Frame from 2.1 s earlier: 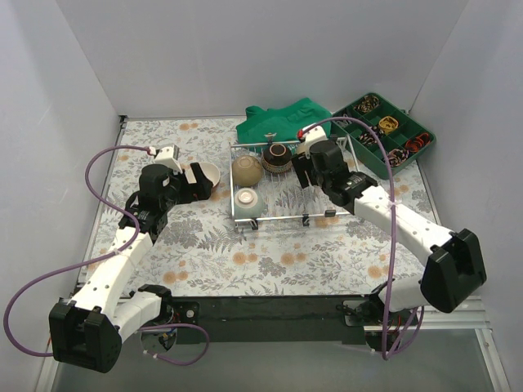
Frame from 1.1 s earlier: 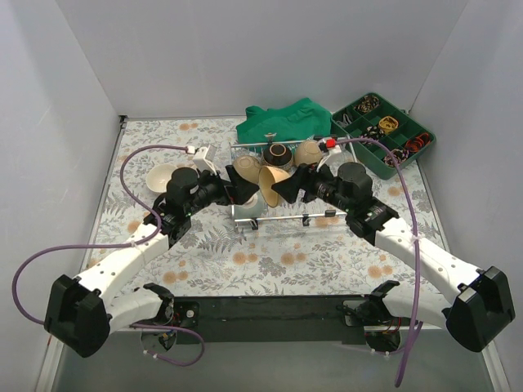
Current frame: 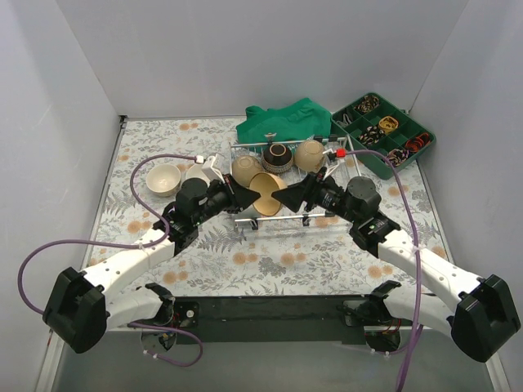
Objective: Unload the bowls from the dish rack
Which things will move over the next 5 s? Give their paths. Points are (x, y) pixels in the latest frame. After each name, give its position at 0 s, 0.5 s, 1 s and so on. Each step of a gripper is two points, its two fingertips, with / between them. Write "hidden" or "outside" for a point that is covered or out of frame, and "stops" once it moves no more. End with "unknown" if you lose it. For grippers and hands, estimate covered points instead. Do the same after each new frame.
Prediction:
yellow bowl: (267, 194) (240, 185) (187, 193) (178, 205) stops
robot's left gripper: (257, 192)/(258, 192) (223, 189)/(225, 189) (173, 204)/(175, 203) (167, 217)/(169, 216) (161, 219)/(176, 204) (154, 200)/(178, 183) (168, 197)/(196, 188) (164, 197)/(193, 188) stops
robot's right gripper: (273, 192)/(284, 187) (284, 194)/(302, 186) (294, 198)/(316, 188) (299, 204)/(321, 193) (301, 208)/(324, 196) (304, 189)/(330, 174) (309, 180)/(326, 158) (306, 179)/(315, 155) (304, 175)/(310, 152) (303, 169)/(310, 147) (303, 166)/(311, 149)

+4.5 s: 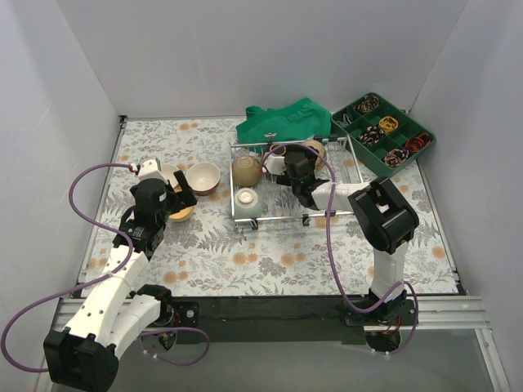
beige bowl with white interior: (311, 155) (313, 154) (318, 154) (319, 157) hidden (288, 164) (274, 178) (266, 189) (266, 191) (246, 190) (194, 167)
robot's left gripper: (162, 197)/(191, 188) (163, 198)/(191, 189) (164, 199)/(192, 190) (166, 198)/(194, 190) (177, 197)/(204, 192) (202, 190)/(226, 186) (231, 191)/(252, 188) (244, 186)/(259, 182) (257, 189)/(258, 189) (231, 192)/(233, 191) (178, 173)/(180, 172)
robot's right gripper: (303, 169)/(310, 147) (303, 166)/(311, 149) (306, 166)/(316, 150) (307, 167)/(321, 152) (299, 169)/(319, 158) (286, 170)/(306, 163) (274, 176)/(289, 170) (269, 185)/(280, 181) (272, 183)/(283, 180) (277, 190)/(291, 181) (288, 198)/(308, 187)

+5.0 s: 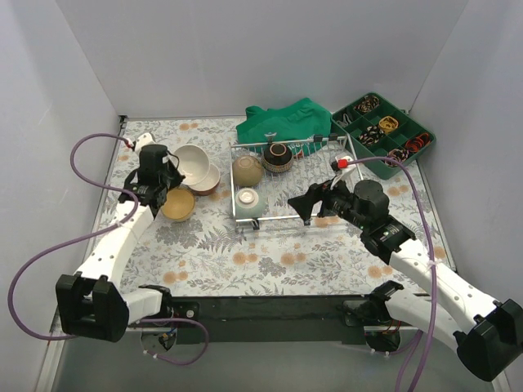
beige bowl with white interior: (190, 165) (163, 175) (164, 175) (164, 176) (164, 176) hidden hidden hidden hidden hidden hidden
robot's left gripper: (175, 174)/(177, 172) (149, 187)/(150, 185) (150, 187)/(152, 185) (146, 189)/(157, 180) (141, 179)/(165, 162) (175, 167)/(203, 162) stops
robot's right gripper: (288, 199)/(309, 188) (293, 209)/(314, 195) (293, 213)/(314, 198) (294, 217)/(314, 202) (292, 198)/(315, 185) (283, 170)/(307, 165) (278, 178)/(292, 155) (282, 180)/(285, 155) (281, 172)/(282, 149) (280, 169)/(280, 151) (281, 157)/(283, 152)

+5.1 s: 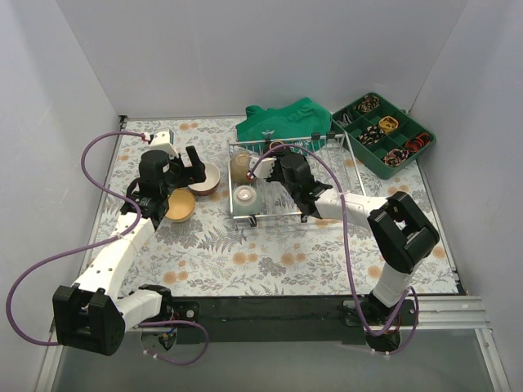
robot's right gripper: (282, 158)/(284, 149) (279, 171)/(284, 148) (279, 171)/(281, 148) (279, 170)/(280, 147) (278, 169)/(279, 146) (278, 165)/(280, 148) (282, 172)/(287, 155) (282, 176)/(293, 159) (293, 162)/(295, 160) (290, 164)/(303, 154) (281, 175)/(290, 150)

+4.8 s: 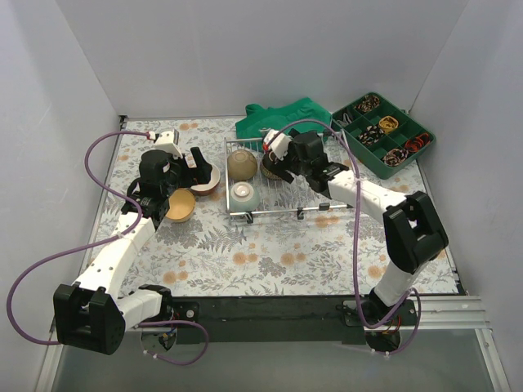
dark patterned bowl: (277, 164) (277, 164) (277, 162) (278, 158) (280, 157) (288, 158) (294, 159) (299, 159) (298, 159) (287, 164) (272, 172)
robot's left gripper: (184, 168)/(211, 166) (184, 168)/(211, 166) (184, 168)/(211, 166) (184, 169)/(212, 166) (184, 169)/(212, 166) (185, 169)/(212, 166) (185, 169)/(212, 166) (186, 169)/(213, 167) (189, 169)/(215, 167) (202, 170)/(225, 169) (225, 169)/(246, 170)
robot's right gripper: (281, 168)/(296, 145) (279, 181)/(283, 156) (278, 180)/(279, 155) (278, 173)/(278, 154) (279, 171)/(280, 154) (283, 171)/(289, 154) (287, 171)/(299, 156) (289, 167)/(305, 154) (287, 165)/(305, 157) (280, 166)/(297, 162) (273, 171)/(285, 168)

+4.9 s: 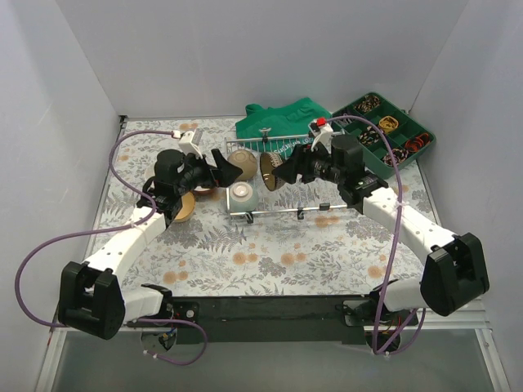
dark patterned bowl: (274, 171) (267, 179) (264, 183) (246, 188) (203, 181) (170, 170) (163, 168) (163, 171) hidden hidden hidden
robot's left gripper: (221, 169)/(242, 169) (243, 176)/(261, 177) (257, 181)/(259, 181) (235, 187)/(237, 187) (191, 190)/(194, 189) (152, 177)/(154, 175) (149, 180)/(152, 178) (138, 177)/(159, 162) (173, 171)/(200, 163) (181, 172)/(208, 168) (181, 170)/(209, 166)
robot's right gripper: (273, 170)/(287, 166) (271, 178)/(281, 175) (272, 182)/(280, 179) (277, 188)/(288, 179) (288, 198)/(306, 187) (292, 207)/(310, 195) (293, 211)/(311, 198) (291, 213)/(309, 201) (273, 202)/(290, 193) (244, 194)/(260, 191) (241, 195)/(259, 199)

